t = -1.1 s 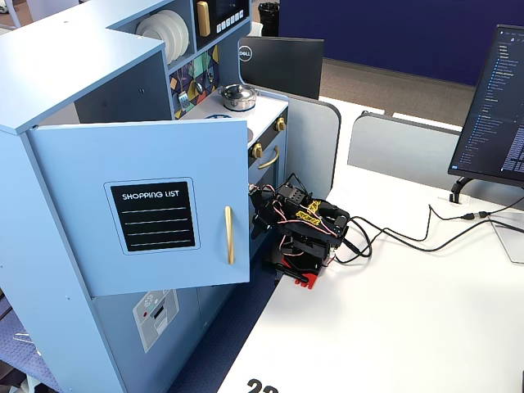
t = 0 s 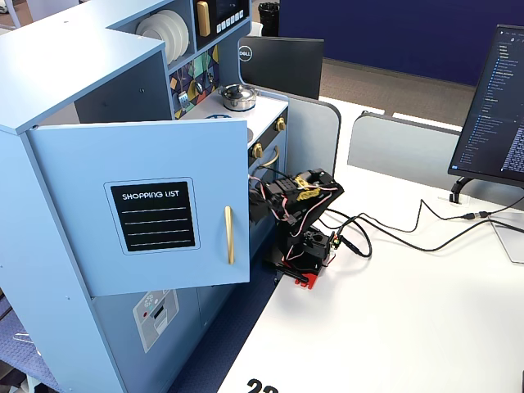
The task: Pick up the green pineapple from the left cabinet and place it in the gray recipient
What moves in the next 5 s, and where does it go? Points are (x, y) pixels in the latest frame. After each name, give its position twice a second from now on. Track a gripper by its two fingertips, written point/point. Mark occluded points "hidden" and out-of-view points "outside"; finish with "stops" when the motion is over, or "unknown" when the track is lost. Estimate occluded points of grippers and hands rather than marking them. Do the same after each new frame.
green toy pineapple: hidden hidden hidden hidden hidden hidden (233, 101) (210, 104) hidden hidden hidden
black robot gripper: (224, 231)/(220, 214) (199, 223)/(201, 201) (188, 219)/(194, 197) (180, 220)/(185, 204) (190, 214)/(194, 202) (206, 175)/(212, 165) (220, 119)/(228, 110) (199, 117)/(208, 108) (187, 136)/(198, 124) (206, 176)/(212, 167) (232, 223)/(233, 217)

